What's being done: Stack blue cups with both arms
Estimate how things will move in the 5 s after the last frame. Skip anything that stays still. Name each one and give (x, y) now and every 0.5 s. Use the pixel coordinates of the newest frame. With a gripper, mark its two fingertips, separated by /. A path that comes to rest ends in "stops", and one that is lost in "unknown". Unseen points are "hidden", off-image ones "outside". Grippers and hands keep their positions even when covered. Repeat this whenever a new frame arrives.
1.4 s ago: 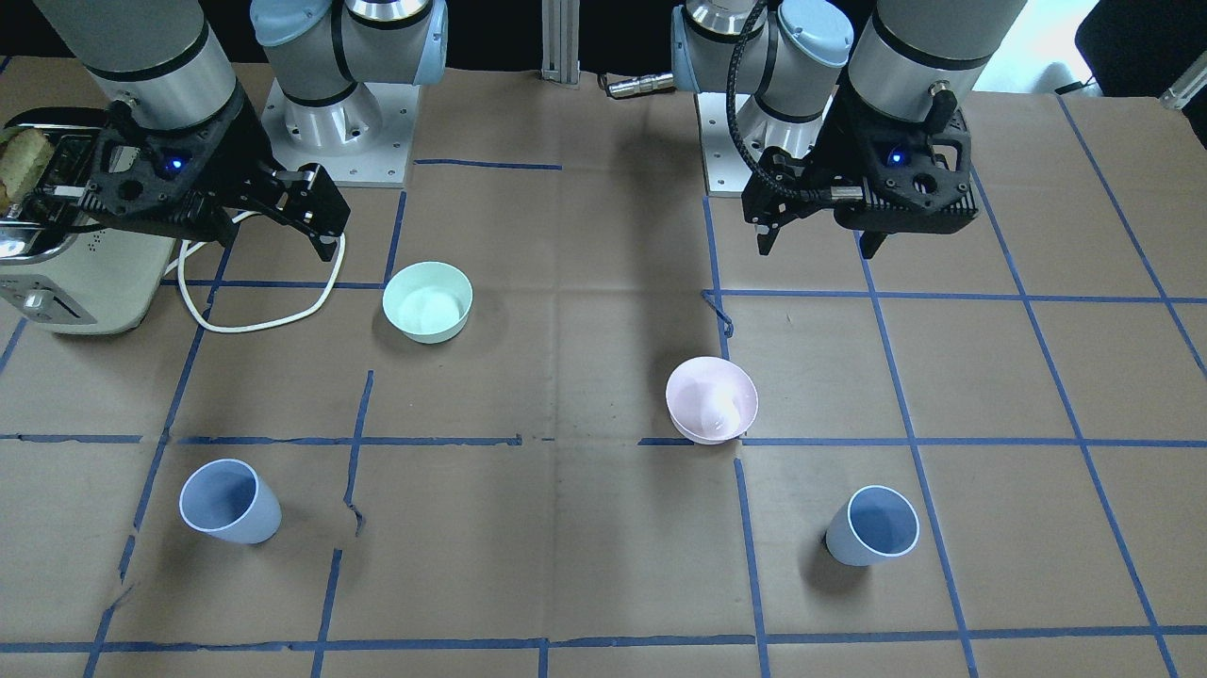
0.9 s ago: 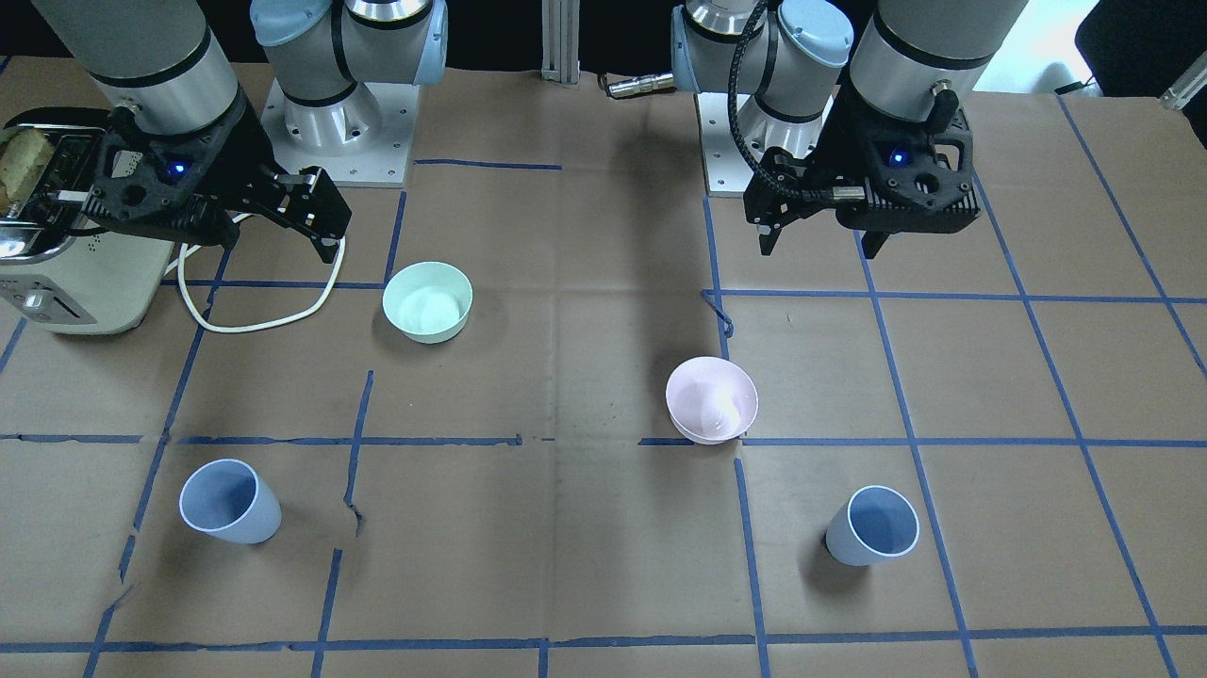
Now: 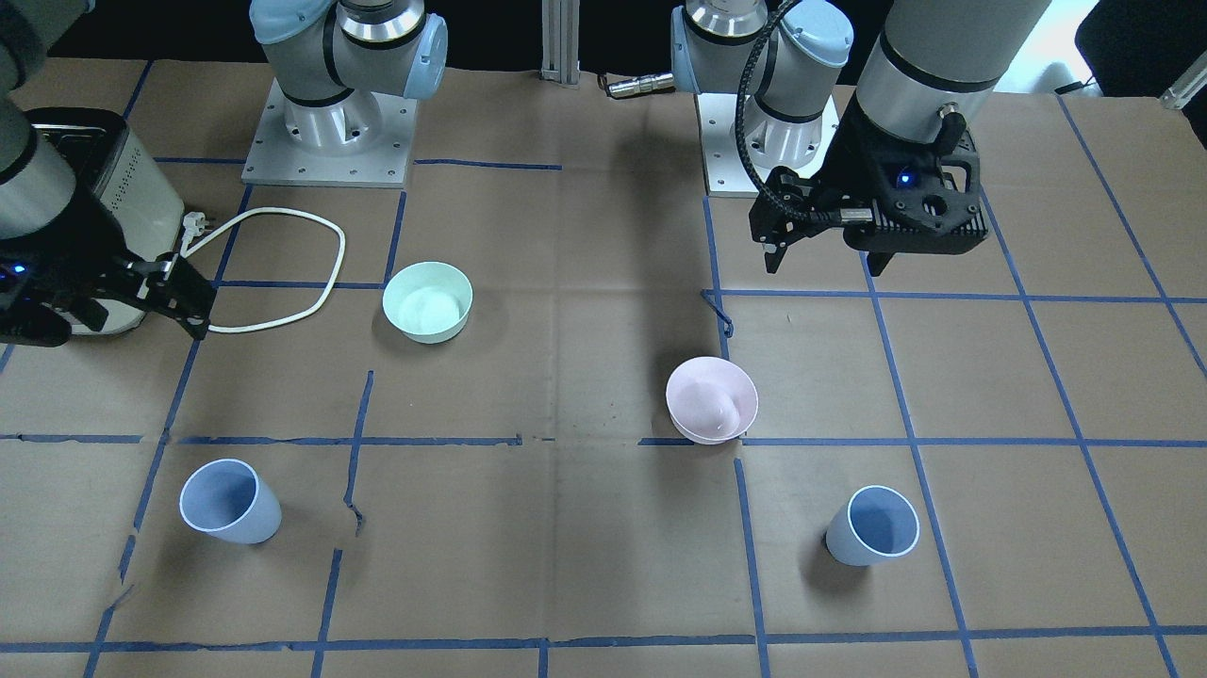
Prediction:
blue cup: (230, 501) (230, 501) (230, 501) (230, 501) (225, 500) (219, 500) (204, 476) (169, 406) (172, 384) (179, 366) (192, 352)
blue cup: (871, 525) (871, 525) (871, 525) (871, 525) (869, 526) (867, 527) (838, 535) (751, 557) (680, 541) (610, 520) (545, 501)
robot's left gripper: (868, 269)/(774, 266) (896, 369)/(807, 369) (906, 461)/(823, 461) (886, 514)/(808, 514) (870, 524)/(798, 523) (837, 531)/(825, 531) (819, 547)/(815, 547) (662, 548)/(658, 548) (538, 505)/(534, 505) (541, 497)/(501, 492) (585, 465)/(500, 456)
robot's right gripper: (205, 330)/(110, 320) (135, 413)/(36, 408) (166, 450)/(75, 445) (209, 471)/(127, 467) (224, 483)/(149, 480) (194, 488)/(181, 488) (150, 478)/(146, 478) (115, 367)/(111, 367) (120, 336)/(116, 336) (129, 336)/(125, 336) (145, 341)/(140, 341)

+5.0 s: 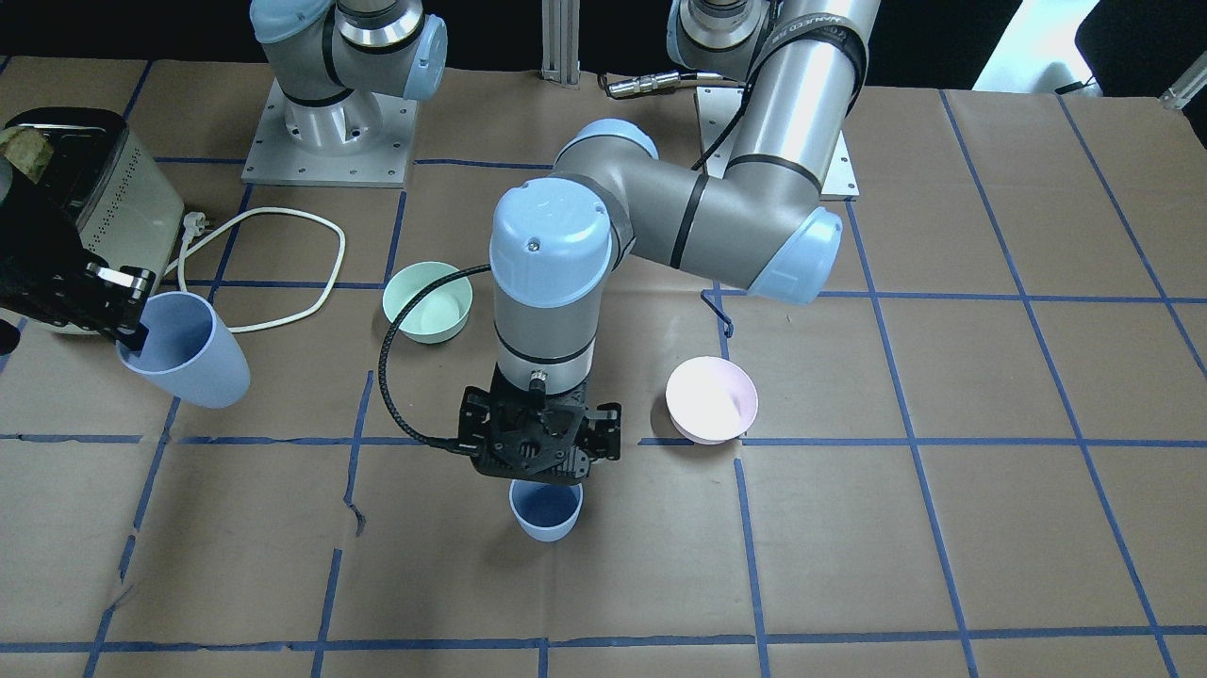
blue cup: (185, 350) (296, 371) (408, 391) (502, 437) (545, 477) (545, 481) stops
robot's left gripper: (581, 470)/(496, 460) (688, 359)/(593, 355) (813, 286)/(719, 286) (831, 244)/(742, 240) (836, 227)/(747, 224) stops
robot's right gripper: (141, 341)/(137, 341) (250, 361)/(246, 361) (407, 384)/(403, 384) (493, 431)/(489, 430) (505, 465)/(501, 464) (505, 465)/(502, 465) (520, 484)/(495, 479) (527, 457)/(438, 440) (390, 333)/(296, 319) (340, 267)/(249, 252) (326, 267)/(235, 251)

